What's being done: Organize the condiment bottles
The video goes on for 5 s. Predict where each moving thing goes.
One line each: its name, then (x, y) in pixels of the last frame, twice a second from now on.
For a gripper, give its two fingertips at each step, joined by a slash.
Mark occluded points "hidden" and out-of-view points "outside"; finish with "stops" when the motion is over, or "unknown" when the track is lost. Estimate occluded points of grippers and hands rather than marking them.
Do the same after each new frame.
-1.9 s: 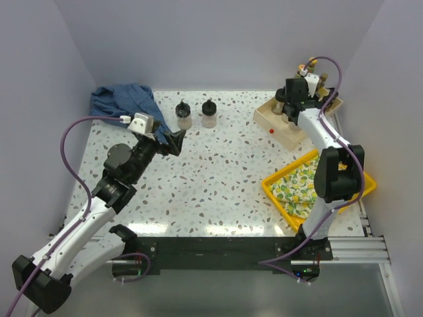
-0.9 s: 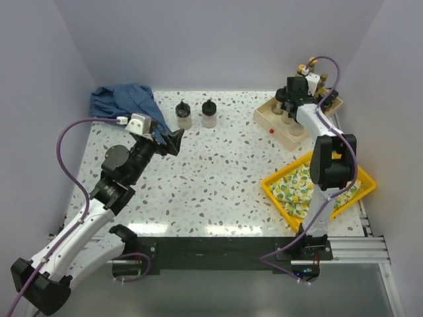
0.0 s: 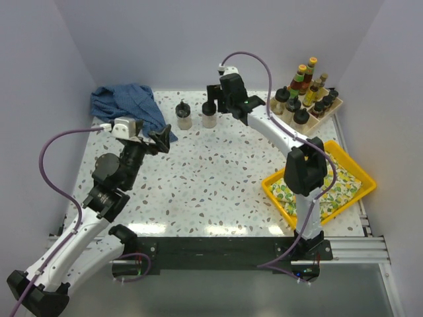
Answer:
black-capped clear shaker bottle: (209, 114) (209, 114) (209, 113) (220, 106) hidden hidden hidden hidden hidden (293, 121) (292, 121)
black-capped clear spice jar: (299, 121) (299, 121) (299, 121) (299, 121) (299, 121) (299, 121) hidden hidden hidden (308, 120) (308, 120)
robot's right gripper: (212, 106)/(232, 104) (202, 111)/(221, 107) (204, 109)/(215, 106) (212, 110)/(225, 106) (254, 90)/(269, 90) (278, 107)/(292, 109) (281, 112)/(295, 113) (286, 114)/(300, 117) (284, 114)/(303, 119) (264, 107)/(285, 111) (198, 109)/(217, 108)

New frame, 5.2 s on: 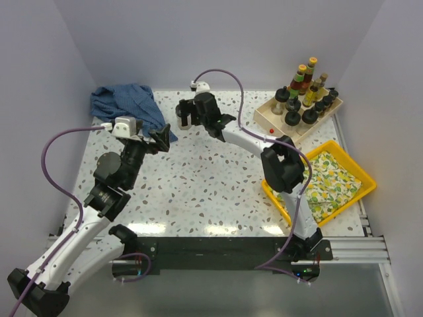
black-capped shaker with white powder: (184, 115) (189, 118) (193, 121) (212, 116) (235, 102) hidden hidden hidden (277, 114) stops
robot's left gripper: (142, 120)/(168, 123) (141, 120)/(167, 123) (141, 120)/(167, 123) (142, 120)/(168, 123) (142, 120)/(168, 123) (142, 120)/(168, 123) (143, 120)/(169, 123) (144, 120)/(169, 123) (144, 120)/(169, 124) (157, 124)/(182, 131) (175, 147)/(194, 159)
robot's right gripper: (183, 116)/(202, 112) (173, 111)/(192, 106) (180, 113)/(192, 110) (201, 112)/(215, 109) (250, 91)/(265, 93) (271, 93)/(286, 97) (273, 100)/(287, 104) (271, 107)/(284, 111) (270, 105)/(288, 111) (258, 105)/(281, 111) (254, 165)/(274, 164)

